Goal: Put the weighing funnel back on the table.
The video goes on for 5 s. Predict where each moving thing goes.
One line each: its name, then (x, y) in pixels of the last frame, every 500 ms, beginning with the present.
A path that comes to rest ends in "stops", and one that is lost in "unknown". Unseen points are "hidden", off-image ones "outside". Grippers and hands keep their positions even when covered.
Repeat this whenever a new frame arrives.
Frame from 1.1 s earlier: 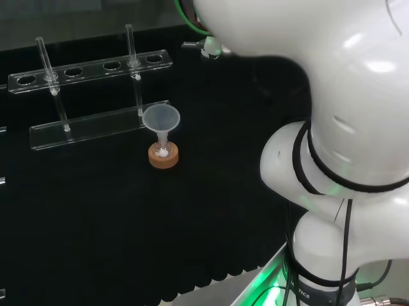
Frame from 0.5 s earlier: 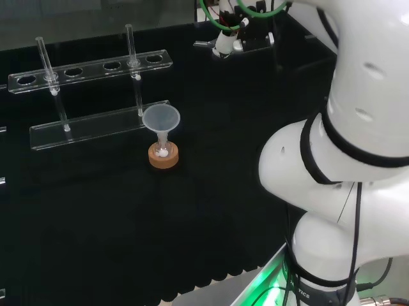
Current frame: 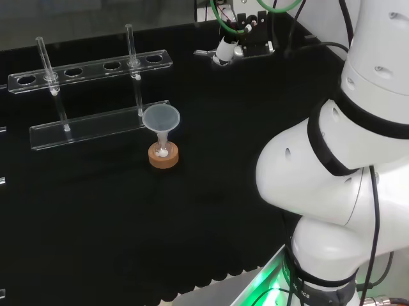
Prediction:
glass weighing funnel: (220, 55) (224, 58) (226, 74) (223, 85) (219, 92) (217, 98) (215, 100) (213, 102) (212, 105) stops
robot's hand: (226, 61) (231, 62) (233, 79) (231, 87) (226, 95) (223, 100) (221, 101) (219, 104) (218, 107) stops

